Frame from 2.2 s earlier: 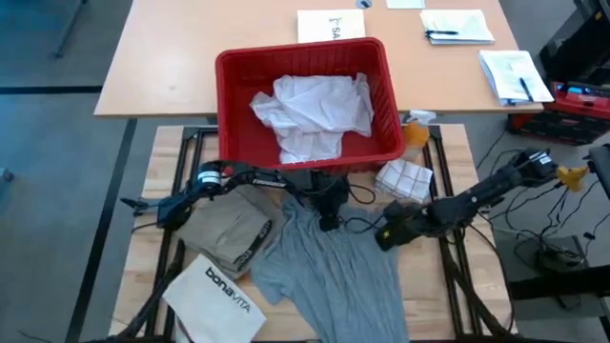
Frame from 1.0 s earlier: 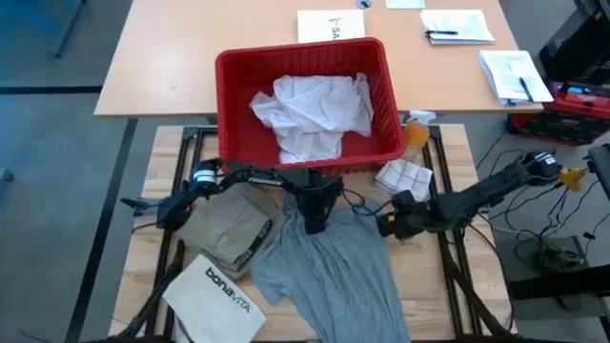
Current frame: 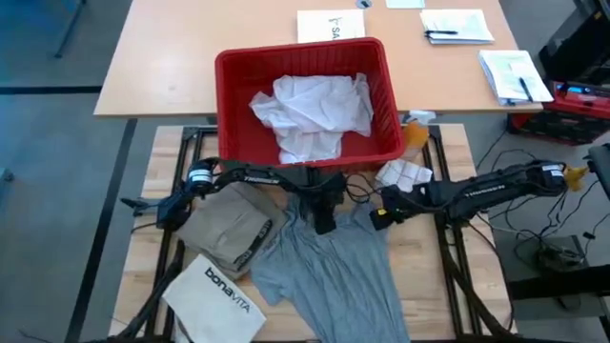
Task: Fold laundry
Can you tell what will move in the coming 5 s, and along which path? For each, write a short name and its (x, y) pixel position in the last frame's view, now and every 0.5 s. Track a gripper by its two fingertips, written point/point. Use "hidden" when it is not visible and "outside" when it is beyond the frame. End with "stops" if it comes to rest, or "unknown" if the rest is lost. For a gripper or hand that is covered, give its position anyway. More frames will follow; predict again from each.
left gripper: (323, 215)/(321, 206) (336, 213)/(335, 206) (340, 215)/(339, 211) stops
right gripper: (374, 212)/(373, 209) (377, 214)/(376, 210) (375, 215)/(374, 212) (382, 220)/(380, 213) (392, 230)/(390, 220) (398, 233)/(396, 222) (398, 225)/(396, 214) (392, 219)/(390, 210) (390, 217)/(389, 212) (394, 214)/(393, 209) (398, 211)/(397, 207)

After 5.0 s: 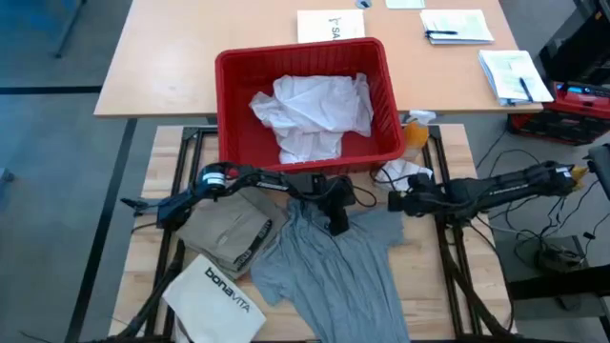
left gripper: (340, 215)/(339, 212) (340, 211)/(339, 207) (339, 210)/(338, 206) (339, 210)/(338, 206) (339, 210)/(338, 206) (339, 210)/(338, 206) (339, 210)/(338, 206) (339, 210)/(338, 206) (339, 219)/(339, 212) (339, 237)/(338, 225) (334, 238)/(334, 227)
right gripper: (398, 211)/(397, 207) (398, 211)/(397, 207) (397, 213)/(396, 208) (399, 221)/(398, 213) (402, 228)/(400, 218) (399, 226)/(397, 217) (395, 230)/(393, 222) (398, 234)/(397, 227) (401, 234)/(400, 227) stops

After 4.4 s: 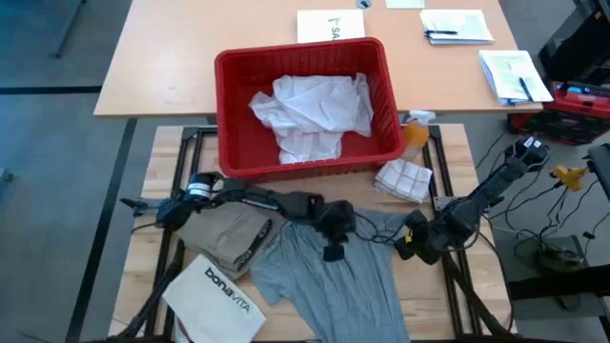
left gripper: (339, 237)/(339, 225) (335, 238)/(335, 226) (331, 239)/(330, 228) stops
right gripper: (401, 235)/(400, 229) (401, 236)/(401, 230) (401, 236)/(401, 231) (402, 238)/(402, 234) (406, 246)/(406, 242) (401, 256)/(401, 252) (399, 252)/(399, 247) (395, 251)/(395, 245) stops

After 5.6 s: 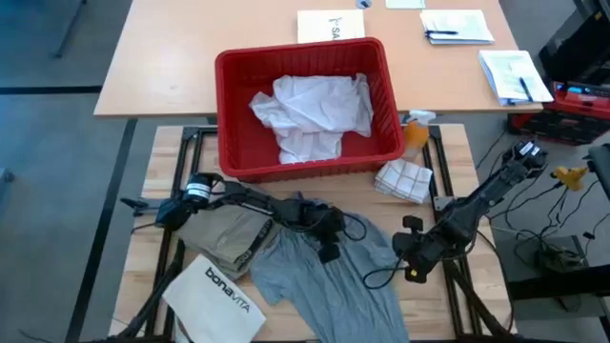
left gripper: (334, 239)/(332, 228) (334, 239)/(332, 228) (334, 239)/(332, 228) (334, 239)/(332, 228) (342, 239)/(340, 226) (358, 241)/(358, 228) (365, 244)/(365, 232) (368, 246)/(369, 234) (369, 244)/(370, 232) stops
right gripper: (393, 252)/(393, 246) (395, 254)/(395, 250) (396, 254)/(396, 251) (396, 257)/(396, 254) (396, 260)/(396, 257) (396, 257)/(396, 253) (396, 252)/(396, 248) (390, 247)/(390, 243) (380, 241)/(381, 236) (378, 241)/(379, 235) (382, 246)/(384, 238)

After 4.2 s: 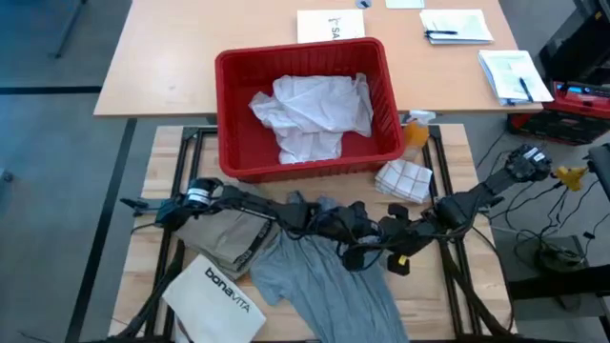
left gripper: (370, 243)/(371, 232) (371, 242)/(371, 234) (372, 241)/(372, 235) (370, 239)/(370, 236) (358, 235)/(358, 232) (354, 236)/(354, 233) (354, 239)/(354, 236) (354, 239)/(354, 236) (352, 239)/(352, 236) (354, 232)/(354, 229) (354, 232)/(354, 229)
right gripper: (376, 238)/(376, 233) (380, 243)/(381, 237) (384, 248)/(385, 240) (385, 253)/(387, 243) (373, 252)/(374, 243) (368, 248)/(368, 239) (366, 250)/(367, 243) (364, 253)/(365, 251) (371, 248)/(372, 245) (379, 232)/(380, 230) (376, 246)/(377, 243)

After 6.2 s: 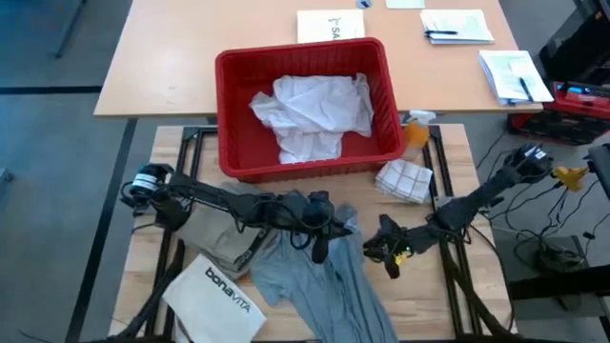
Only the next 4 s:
right gripper: (363, 253)/(363, 245) (363, 250)/(363, 246) (367, 239)/(367, 235) (362, 245)/(362, 234) (358, 247)/(361, 238) (360, 251)/(362, 244) (362, 254)/(363, 251) (384, 229)/(385, 226) (382, 233)/(383, 231)

